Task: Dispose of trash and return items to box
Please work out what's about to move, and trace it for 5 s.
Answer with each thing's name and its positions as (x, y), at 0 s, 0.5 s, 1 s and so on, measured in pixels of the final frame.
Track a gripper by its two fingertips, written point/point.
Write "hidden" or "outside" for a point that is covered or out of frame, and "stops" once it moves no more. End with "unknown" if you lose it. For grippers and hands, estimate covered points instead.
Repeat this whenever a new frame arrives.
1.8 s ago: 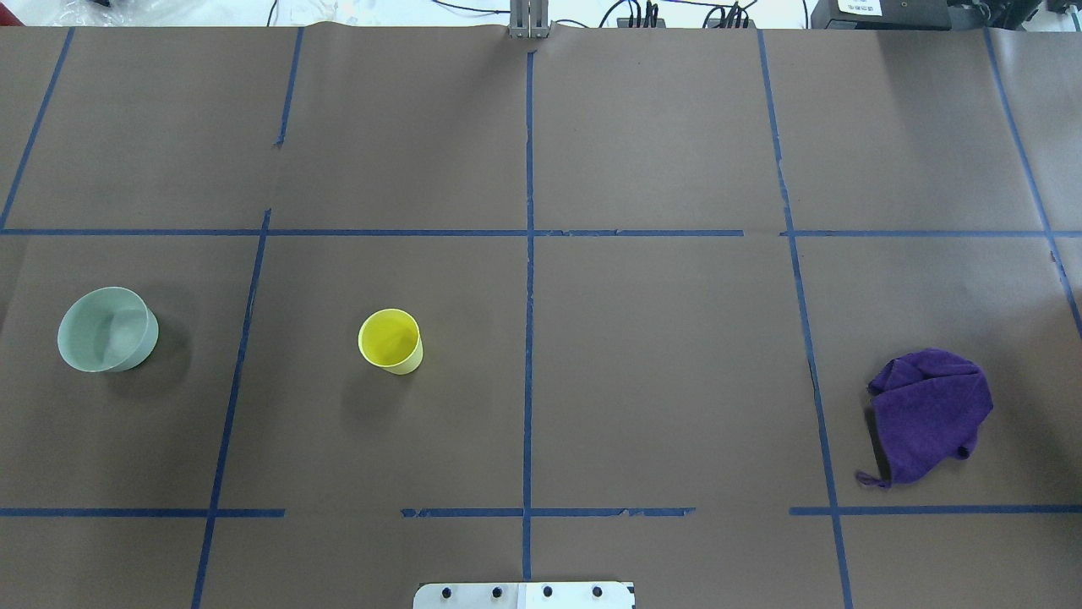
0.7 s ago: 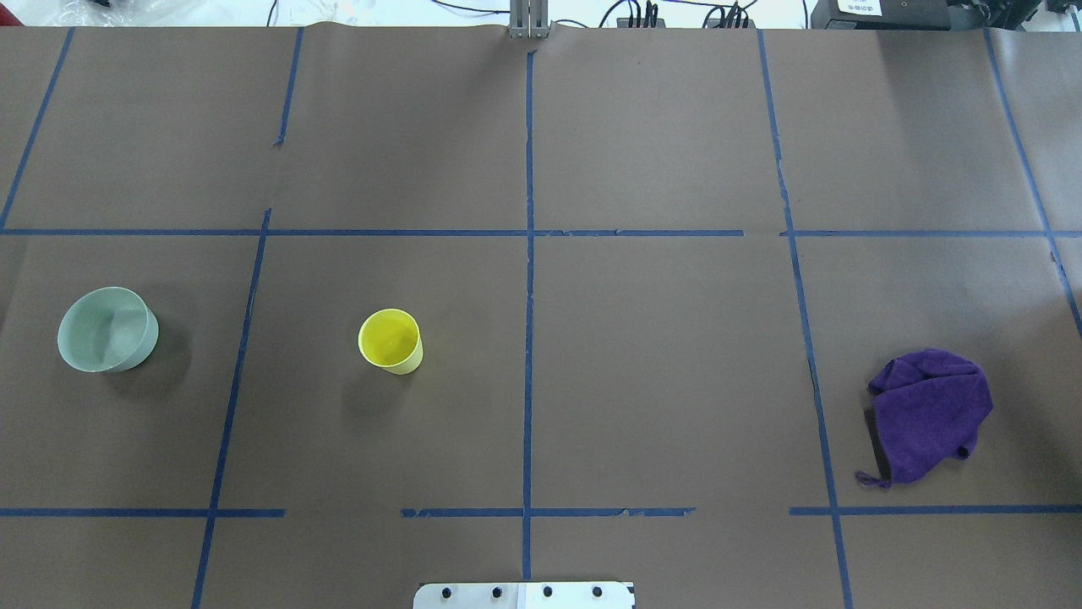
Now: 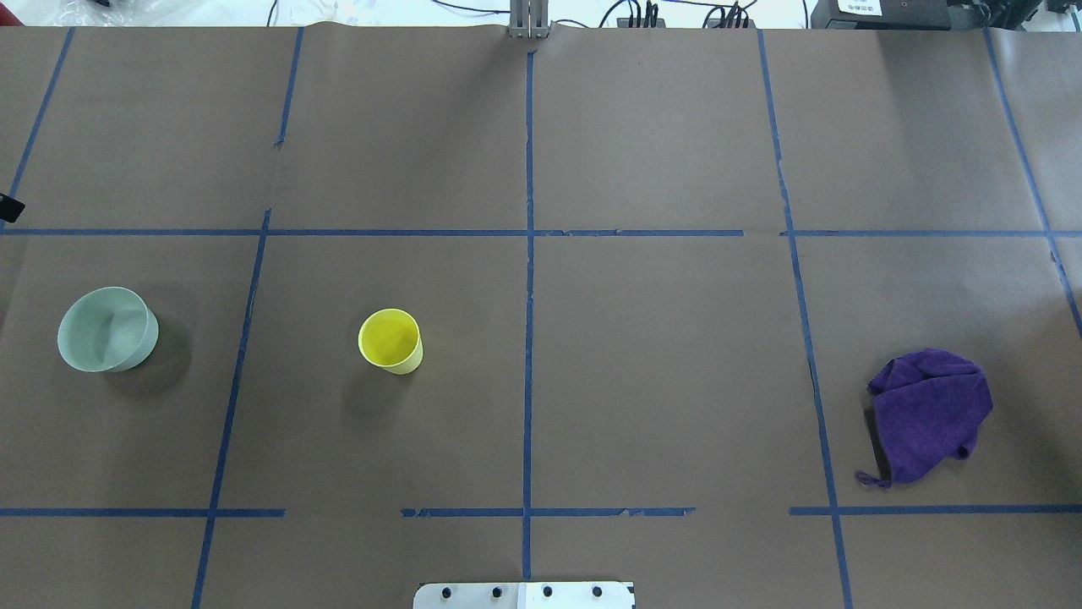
yellow cup: (390, 340) (390, 340) (390, 340) (390, 340) (390, 340) (390, 340) (390, 340) (389, 346) (383, 330) (206, 209) hidden
robot's left gripper: outside/(18, 213) (38, 169)/(102, 198) (229, 248)/(290, 266) (313, 295)/(376, 301) (314, 305)/(376, 311) (329, 323)/(389, 330) (341, 340)/(395, 348) (365, 356)/(386, 359) (372, 332)/(374, 333) (206, 209)/(209, 209) outside
robot's right gripper: outside outside outside outside outside outside outside outside outside outside (1047, 253)/outside

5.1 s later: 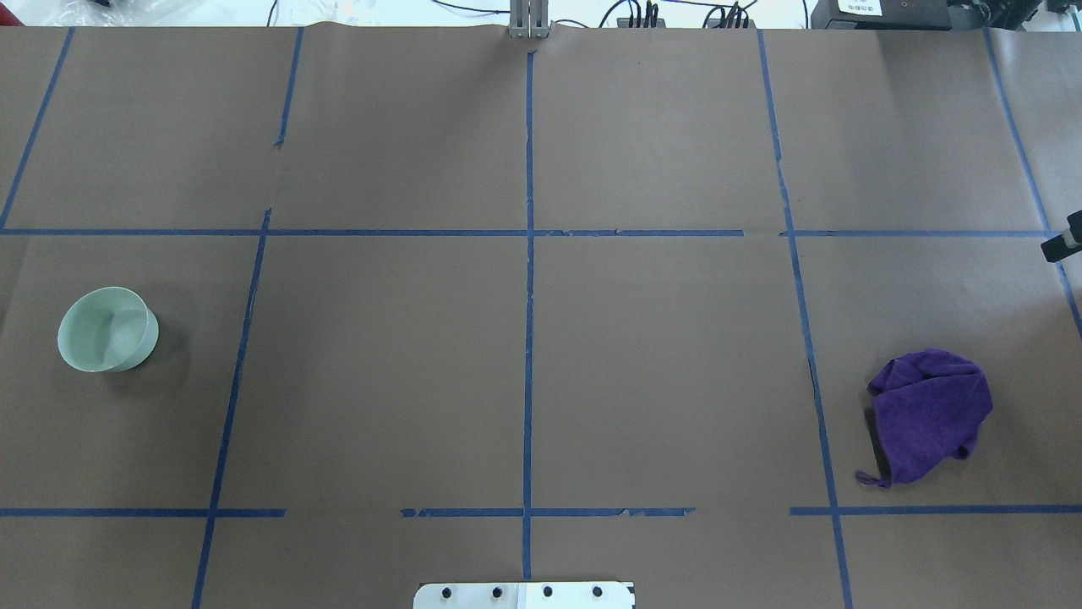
robot's right gripper: (1044, 254)/outside (1038, 259)/outside (1031, 265)/outside (1026, 268)/outside (1025, 269)/outside (1025, 269)/outside (1025, 269)/outside (982, 283)/(1045, 282) (935, 343)/(1004, 338) (927, 374)/(993, 365) (935, 382)/(974, 377)

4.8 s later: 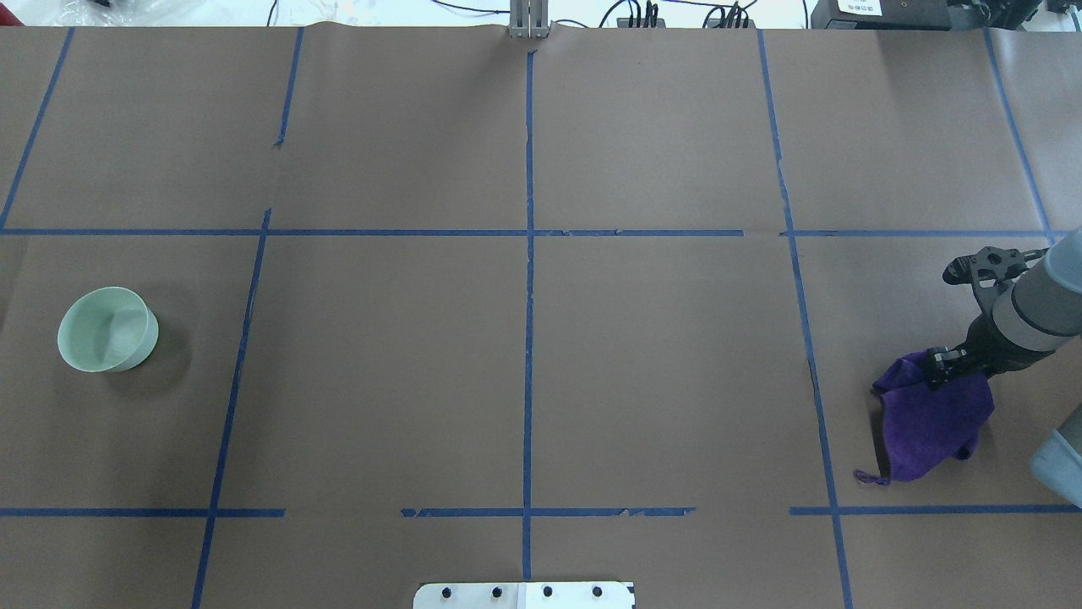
purple cloth: (931, 413) (932, 402) (957, 338) hidden hidden hidden hidden hidden hidden hidden hidden
robot's left gripper: outside outside outside outside outside outside outside (1, 314)/(62, 317) (30, 333)/(86, 340) (51, 339)/(87, 344) (75, 342)/(92, 345)
robot's right gripper: (930, 382)/(987, 373) (945, 377)/(950, 377) (993, 323)/(996, 323) outside outside outside outside outside outside outside outside

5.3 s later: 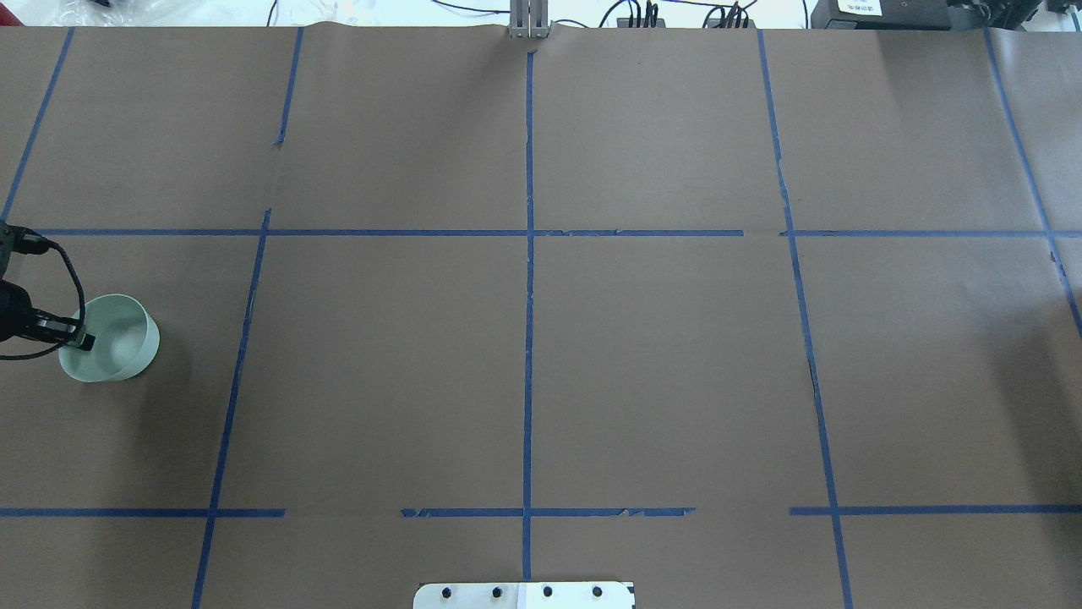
pale green bowl: (108, 338) (94, 317) hidden hidden hidden hidden hidden hidden hidden hidden hidden
robot's left gripper: (89, 343)/(94, 344) (108, 331)/(110, 331) outside outside outside outside outside outside outside outside outside

